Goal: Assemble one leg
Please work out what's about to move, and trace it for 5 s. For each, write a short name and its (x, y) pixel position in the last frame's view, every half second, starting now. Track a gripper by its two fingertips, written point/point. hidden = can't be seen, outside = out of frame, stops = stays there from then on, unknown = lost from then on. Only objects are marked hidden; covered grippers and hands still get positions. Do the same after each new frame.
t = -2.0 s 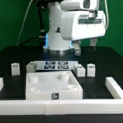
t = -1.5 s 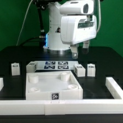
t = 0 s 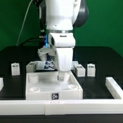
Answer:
white square tabletop: (53, 86) (53, 86) (52, 87) (54, 87) (64, 87) (80, 88) (86, 89) (86, 90) (87, 91) (88, 91) (88, 91)
robot gripper: (61, 81)/(60, 72) (57, 81)/(56, 72) (56, 80)/(56, 77) (55, 79)/(55, 77) (67, 79)/(67, 77) (83, 80)/(82, 78) (86, 82)/(85, 80) (86, 82)/(85, 80) (87, 83)/(86, 80) (89, 85)/(86, 78) (89, 82)/(85, 73)

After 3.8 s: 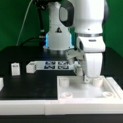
robot gripper: (87, 82)/(86, 80) (88, 84)/(86, 79) (90, 86)/(86, 77) (88, 76)/(85, 68) (86, 70)/(88, 63) (84, 68)/(95, 63) (83, 67)/(102, 63) (84, 66)/(106, 65) (81, 65)/(103, 65) (81, 65)/(102, 65) (81, 66)/(102, 66)

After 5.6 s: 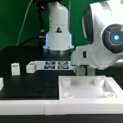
white table leg with tags: (91, 70) (91, 70) (91, 70) (92, 70) (93, 67) (96, 61) (99, 58) (100, 55) (103, 54) (104, 58) (106, 63)
white table leg with tags: (79, 70) (78, 70) (77, 70) stops
robot gripper: (85, 68)/(106, 68) (83, 69)/(104, 69) (82, 70)/(103, 70) (84, 70)/(100, 71) (89, 67)/(97, 67) (91, 60)/(100, 60) (93, 56)/(104, 56) (94, 54)/(106, 53) (96, 53)/(108, 51) (96, 56)/(109, 54) (97, 62)/(111, 58)

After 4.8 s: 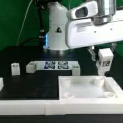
white table leg with tags: (105, 61) (107, 64) (106, 68) (109, 72) (112, 75) (112, 78) (111, 81) (110, 82) (109, 82) (109, 82) (108, 82)
robot gripper: (96, 60)/(110, 57) (99, 64)/(113, 59) (97, 66)/(110, 63) (100, 70)/(113, 66) (103, 73)/(117, 69) (103, 76)/(117, 73) (102, 80)/(116, 76) (99, 80)/(117, 76) (96, 79)/(118, 75) (93, 79)/(119, 74) (94, 79)/(120, 74)

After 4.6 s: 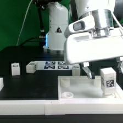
white table leg with tags: (108, 82) (108, 82) (108, 82) (108, 83) (108, 83) (108, 83) (109, 82) (108, 82) (108, 82) (108, 82) (111, 82)
robot gripper: (92, 79)/(120, 73) (94, 79)/(120, 74) (97, 79)/(120, 74) (99, 79)/(119, 74) (100, 78)/(117, 76) (101, 76)/(115, 77) (104, 74)/(114, 78) (104, 73)/(118, 80) (96, 76)/(122, 78) (96, 78)/(122, 76) (102, 77)/(120, 75)

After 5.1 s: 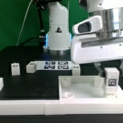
white table leg with tags: (111, 82) (111, 82) (110, 82) (109, 82) (108, 83) (108, 83) (108, 83) (110, 83) stops
robot gripper: (104, 77)/(119, 75) (105, 76)/(119, 78) (106, 75)/(119, 80) (107, 75)/(120, 82) (101, 76)/(122, 79) (101, 77)/(122, 78) (100, 79)/(122, 77) (103, 79)/(118, 77) (103, 78)/(117, 79) (104, 76)/(115, 81) (107, 76)/(114, 83)

